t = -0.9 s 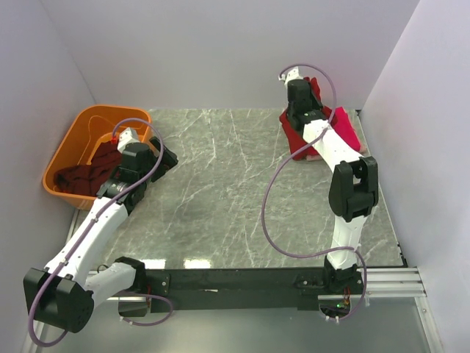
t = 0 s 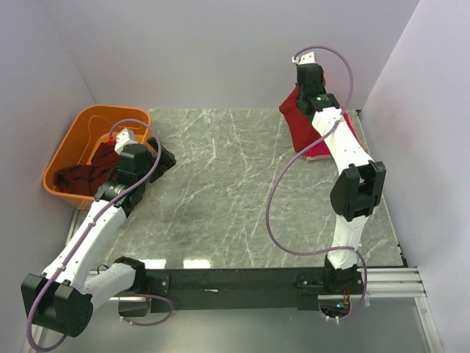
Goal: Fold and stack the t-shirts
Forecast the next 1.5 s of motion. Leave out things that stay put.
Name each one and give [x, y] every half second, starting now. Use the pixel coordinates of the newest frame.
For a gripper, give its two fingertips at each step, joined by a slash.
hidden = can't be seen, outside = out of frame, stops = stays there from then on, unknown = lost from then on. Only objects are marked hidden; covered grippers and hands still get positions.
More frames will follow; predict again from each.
red t-shirt: [311, 119] [319, 118] [322, 123] [321, 127]
robot's right gripper: [322, 97]/[322, 97] [339, 100]/[339, 100] [343, 106]/[343, 106] [337, 109]/[357, 107]

